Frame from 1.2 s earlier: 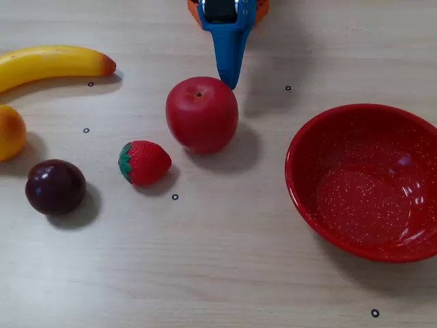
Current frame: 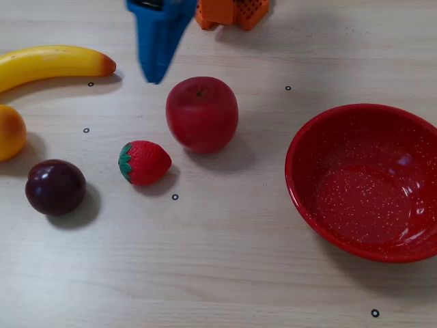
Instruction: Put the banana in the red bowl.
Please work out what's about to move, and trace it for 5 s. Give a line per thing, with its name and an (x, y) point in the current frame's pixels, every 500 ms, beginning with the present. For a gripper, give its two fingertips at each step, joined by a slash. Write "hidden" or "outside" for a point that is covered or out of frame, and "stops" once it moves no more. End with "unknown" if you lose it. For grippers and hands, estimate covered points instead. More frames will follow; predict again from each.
yellow banana: (42, 66) (42, 66) (42, 66) (42, 66) (45, 64) (47, 63) (51, 54) (33, 28) (173, 34) (317, 74) (371, 119)
blue robot gripper: (151, 83)/(157, 83) (111, 72)/(118, 62) (71, 62)/(79, 41) (31, 52)/(40, 20) (40, 64)/(42, 33) (49, 76)/(45, 46) (60, 78)/(49, 48) (39, 58)/(39, 28) (180, 69)/(169, 38) (328, 106)/(300, 73) (381, 147)/(349, 112)

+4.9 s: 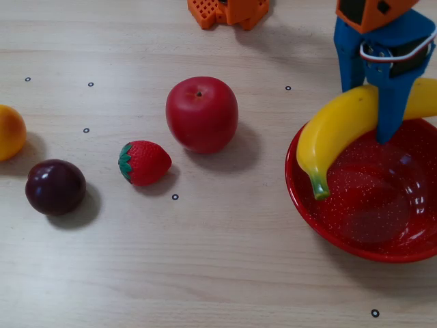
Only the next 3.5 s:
yellow banana: (371, 114) (371, 137) (378, 158) stops
blue robot gripper: (382, 143)/(350, 108) (379, 159)/(347, 126) (375, 142)/(345, 119) (335, 80)/(329, 77) outside (215, 83)/(221, 81) stops

